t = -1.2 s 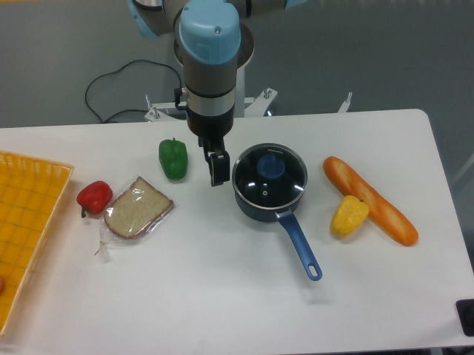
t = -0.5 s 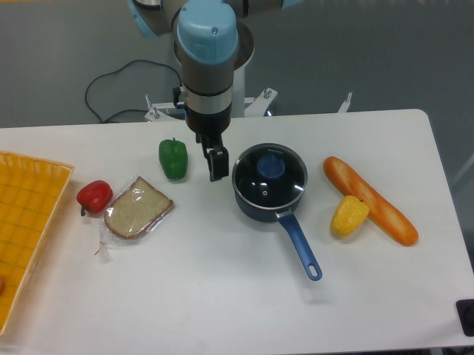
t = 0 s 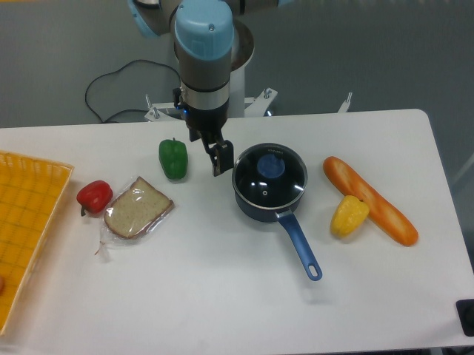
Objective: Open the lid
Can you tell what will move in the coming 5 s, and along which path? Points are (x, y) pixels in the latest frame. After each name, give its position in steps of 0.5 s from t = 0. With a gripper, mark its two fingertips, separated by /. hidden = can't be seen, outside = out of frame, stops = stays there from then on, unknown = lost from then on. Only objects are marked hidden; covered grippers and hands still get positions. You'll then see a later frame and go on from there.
gripper: (217, 172)/(196, 141) (241, 178)/(212, 149) (306, 159)/(268, 138) (302, 171)/(266, 149) (307, 183)/(272, 161) (302, 186)/(269, 164) (295, 184)/(263, 162) (292, 181)/(261, 159) (288, 178)/(257, 156) stops

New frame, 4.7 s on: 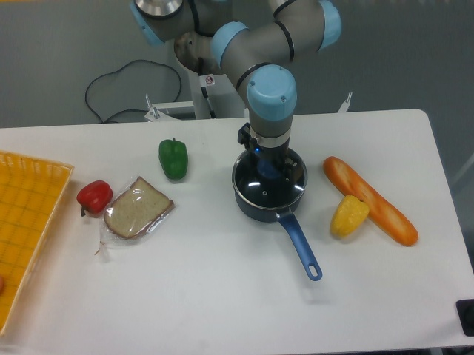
glass lid with blue knob: (270, 175) (270, 176) (270, 178) (270, 180) (272, 181) (272, 183) (247, 199) (222, 207) (207, 206) (203, 202) (199, 203)
gripper: (284, 179)/(254, 156) (285, 179)/(255, 156) (286, 180)/(256, 157) (284, 179)/(263, 163) (284, 179)/(265, 164) (287, 180)/(269, 163) (254, 200)/(239, 180) (229, 210)/(217, 189) (212, 209)/(200, 187) (211, 202)/(197, 182) (205, 205)/(189, 186)

